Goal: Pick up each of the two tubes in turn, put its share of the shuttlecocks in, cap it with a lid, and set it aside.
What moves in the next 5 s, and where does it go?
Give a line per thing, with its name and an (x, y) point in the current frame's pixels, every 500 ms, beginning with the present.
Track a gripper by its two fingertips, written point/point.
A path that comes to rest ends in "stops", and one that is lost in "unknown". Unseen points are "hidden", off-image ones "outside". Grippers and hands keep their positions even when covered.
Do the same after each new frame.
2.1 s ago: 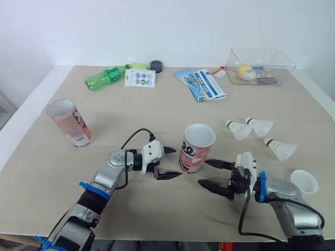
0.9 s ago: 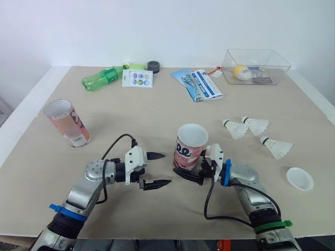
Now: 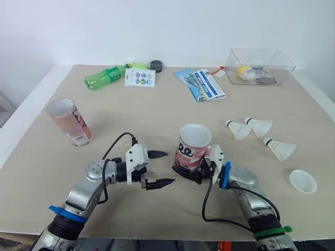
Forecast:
pink tube with white cap: (193, 148) (284, 107) hidden hidden hidden hidden hidden (333, 190) (332, 191) (330, 192) (329, 192)
left gripper: (168, 154)/(175, 180) (180, 154)/(183, 182) (183, 153)/(183, 181) (184, 153)/(185, 182) (187, 156)/(187, 185) (190, 158)/(190, 187) (192, 159)/(191, 188) (193, 161)/(191, 189) (194, 164)/(191, 192) (196, 160)/(194, 187) (178, 147)/(184, 170)
right gripper: (172, 167)/(184, 152) (238, 118)/(258, 108) outside (323, 177)/(334, 170) (324, 179)/(334, 173) (325, 182)/(334, 176) (323, 184)/(334, 178) (320, 186)/(334, 181) (320, 188)/(334, 183) (288, 184)/(312, 179) (227, 169)/(244, 155)

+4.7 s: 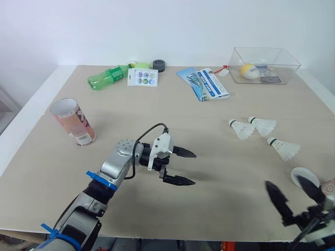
pink and orange tube: (73, 121) (73, 121) (73, 121) (73, 121) (74, 120) (74, 118) (74, 118) (73, 118) (99, 118) (161, 134) (175, 140)
left gripper: (196, 156)/(196, 183) (165, 141)/(176, 162) (117, 145)/(140, 153) (71, 152)/(105, 147) (69, 141)/(101, 139) (68, 133)/(98, 132) (69, 133)/(97, 132) (69, 133)/(96, 132) (89, 129)/(111, 137) (148, 136)/(151, 154) (161, 142)/(163, 161)
right gripper: (266, 181)/(297, 175) (200, 162)/(209, 141) (179, 158)/(182, 134) (170, 158)/(172, 134) (170, 160)/(174, 136) (170, 161)/(175, 137) (169, 161)/(174, 137) (169, 159)/(174, 135) (174, 153)/(181, 131) (198, 139)/(214, 125) (215, 138)/(233, 130)

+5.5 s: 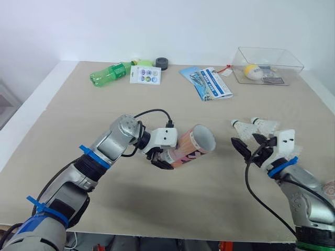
pink and orange tube: (189, 147) (188, 145) (186, 143) (183, 136) (183, 134) (191, 138) (196, 144) (197, 145) (196, 144) (194, 142) (194, 141)
white shuttlecock: (242, 130) (241, 127) (238, 121) (224, 105) (204, 120) hidden hidden hidden hidden hidden hidden
white shuttlecock: (285, 149) (285, 149) (285, 149) (285, 149) (285, 149) (285, 149) (285, 149) (285, 149) (285, 146) (277, 124) (245, 117)
left gripper: (174, 148)/(174, 168) (173, 147)/(174, 167) (171, 145)/(173, 164) (168, 139)/(171, 158) (170, 137)/(172, 157) (176, 139)/(176, 159) (181, 143)/(180, 163) stops
right gripper: (231, 138)/(252, 134) (232, 132)/(246, 129) (231, 123)/(238, 122) (219, 115)/(225, 111) (207, 131)/(208, 117) (248, 125)/(266, 105) (272, 147)/(296, 143) (274, 151)/(297, 150) (275, 147)/(283, 146) (268, 130)/(275, 128) (239, 127)/(245, 123)

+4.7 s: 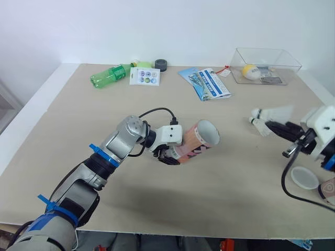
white shuttlecock: (274, 115) (226, 118) (202, 132) hidden hidden hidden hidden hidden hidden hidden hidden
white shuttlecock: (263, 126) (263, 126) (263, 126) (263, 126) (263, 126) (261, 123) (264, 114) (230, 109) (209, 123) (201, 131) hidden
right gripper: (265, 123)/(272, 121) (222, 129)/(226, 125) (216, 141)/(218, 107) (254, 135)/(274, 131) (250, 128)/(268, 126) (254, 123)/(260, 122) (257, 117)/(263, 116) (232, 120)/(236, 115) (219, 129)/(218, 113) (212, 129)/(210, 116) (202, 135)/(199, 129)

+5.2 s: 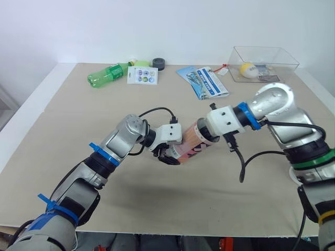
pink and orange tube: (193, 141) (191, 140) (191, 140) (191, 140) (192, 141) (192, 142) (195, 144) (198, 145) stops
white shuttlecock: hidden hidden (198, 132) (199, 131) (199, 132) (198, 134) (201, 136) (204, 138) stops
white round lid: (304, 178) hidden (304, 178) (304, 178) (304, 178) (304, 178) (305, 178) (305, 178) (298, 168) (288, 152) (268, 139)
left gripper: (180, 143)/(181, 164) (178, 142)/(180, 163) (178, 142)/(180, 162) (178, 142)/(180, 163) (180, 143)/(183, 164) (182, 146)/(185, 166) (186, 147)/(188, 168) (188, 149)/(191, 170) (189, 149)/(192, 170) (190, 148)/(193, 169) (190, 147)/(194, 168)
right gripper: (196, 141)/(193, 136) (191, 143)/(187, 137) (195, 137)/(190, 127) (212, 120)/(210, 104) (236, 124)/(237, 110) (260, 145)/(263, 141) (281, 174)/(292, 164) (287, 189)/(300, 173) (283, 179)/(292, 167) (279, 161)/(284, 154) (266, 148)/(268, 144)

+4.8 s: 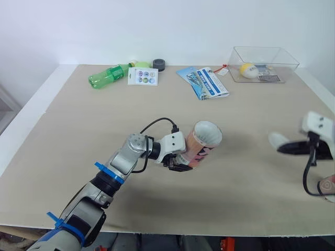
pink and orange tube: (200, 145) (200, 143) (199, 141) (199, 140) (199, 140) (199, 141) (196, 142) (195, 142) stops
white round lid: (281, 143) (249, 134) (217, 126) (205, 123) (205, 124) (205, 125) (201, 127) (199, 128) stops
right gripper: (277, 150)/(280, 147) (249, 144)/(250, 140) (222, 137)/(221, 133) (212, 135)/(210, 131) (212, 135)/(210, 131) (213, 132)/(209, 124) (205, 122)/(202, 116) (190, 126)/(189, 122) (190, 130)/(189, 127) (196, 128)/(194, 120) (210, 138)/(210, 117)

